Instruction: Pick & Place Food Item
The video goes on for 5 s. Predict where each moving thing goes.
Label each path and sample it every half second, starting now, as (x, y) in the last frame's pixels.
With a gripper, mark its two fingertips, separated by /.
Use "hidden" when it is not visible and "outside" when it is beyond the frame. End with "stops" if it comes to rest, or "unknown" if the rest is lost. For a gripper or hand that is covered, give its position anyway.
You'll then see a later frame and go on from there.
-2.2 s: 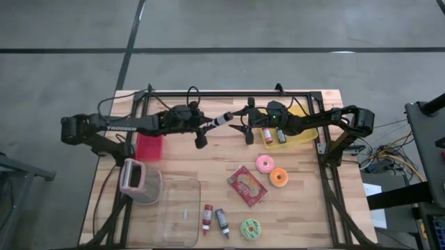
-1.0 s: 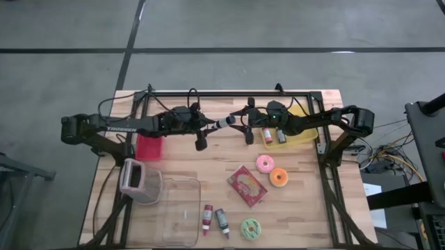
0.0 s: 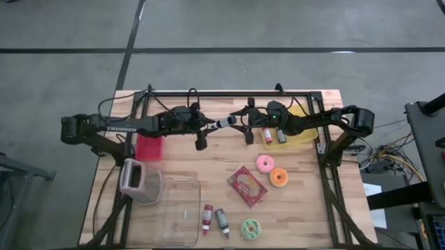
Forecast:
black food coloring bottle: (223, 123) (225, 123) (225, 123) (224, 123) (223, 123) (223, 124) (222, 124) (223, 124) (225, 123) (233, 119) (241, 115)

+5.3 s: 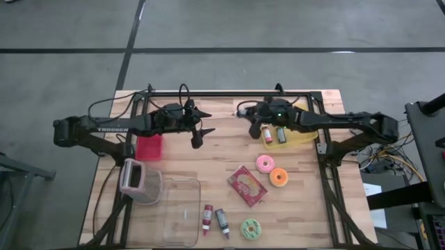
black food coloring bottle: (246, 112) hidden hidden hidden hidden hidden hidden hidden (295, 126) stops
robot's left gripper: (211, 116)/(215, 129) (205, 105)/(211, 117) (200, 100)/(208, 111) (200, 100)/(208, 111) (200, 100)/(208, 111) (200, 100)/(208, 111) (200, 100)/(207, 112) (194, 107)/(201, 118) (196, 102)/(203, 114) stops
robot's right gripper: (243, 115)/(245, 109) (269, 116)/(274, 111) (282, 111)/(288, 108) (286, 118)/(292, 116) (283, 120)/(291, 117) (282, 121)/(292, 116) (281, 120)/(291, 115) (272, 129)/(279, 123) (255, 138)/(260, 132) (246, 161)/(249, 154) (248, 174)/(252, 166)

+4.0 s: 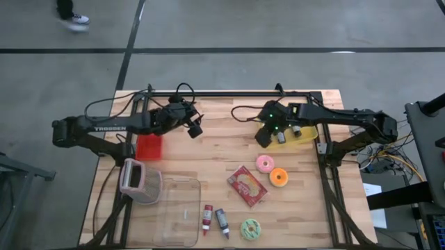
robot's left gripper: (196, 102)/(203, 114) (195, 103)/(202, 115) (197, 104)/(203, 117) (187, 100)/(194, 115) stops
robot's right gripper: (255, 138)/(260, 132) (246, 161)/(249, 154) (248, 174)/(252, 166) (248, 172)/(254, 167) (243, 174)/(248, 168) (229, 188)/(235, 181) (224, 204)/(232, 198) (220, 217)/(228, 209) (218, 219)/(226, 212) stops

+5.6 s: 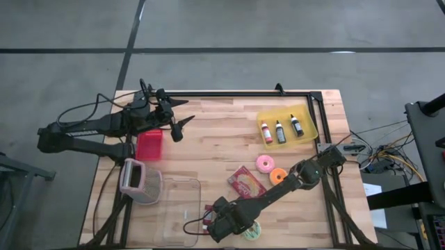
robot's right gripper: (220, 219)/(226, 214) (220, 212)/(226, 207) (227, 193)/(232, 187) (245, 164)/(251, 159) (265, 131)/(271, 127) (272, 120)/(278, 118) (270, 123)/(275, 122) (268, 125)/(275, 123) (267, 124)/(275, 122) (252, 124)/(259, 120) (237, 147)/(242, 142)

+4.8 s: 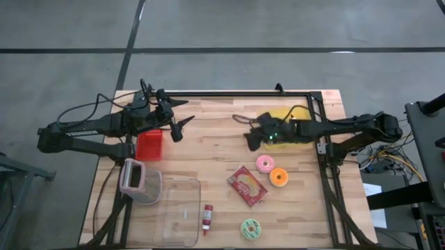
robot's right gripper: (243, 135)/(250, 131) (230, 160)/(235, 154) (222, 186)/(224, 176) (215, 206)/(212, 195) (211, 219)/(205, 209) (213, 220)/(207, 211) (212, 218)/(206, 209) (210, 217)/(204, 208) (211, 218)/(206, 208) (217, 219)/(212, 209) (217, 219)/(212, 209)

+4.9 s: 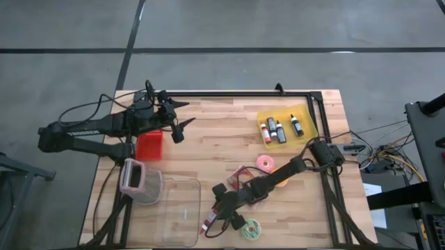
red food coloring bottle: (210, 219) (210, 220) (208, 220) (208, 220) (210, 216) (225, 189) (257, 148) (279, 135) (286, 129) (286, 126) hidden
robot's right gripper: (217, 219)/(212, 209) (217, 219)/(212, 210) (217, 218)/(213, 211) (216, 218)/(213, 211) (218, 217)/(214, 211) (227, 191)/(228, 184) (262, 152)/(268, 148) (279, 141)/(286, 139) (286, 136)/(293, 135) (286, 130)/(293, 129) (286, 129)/(292, 128)

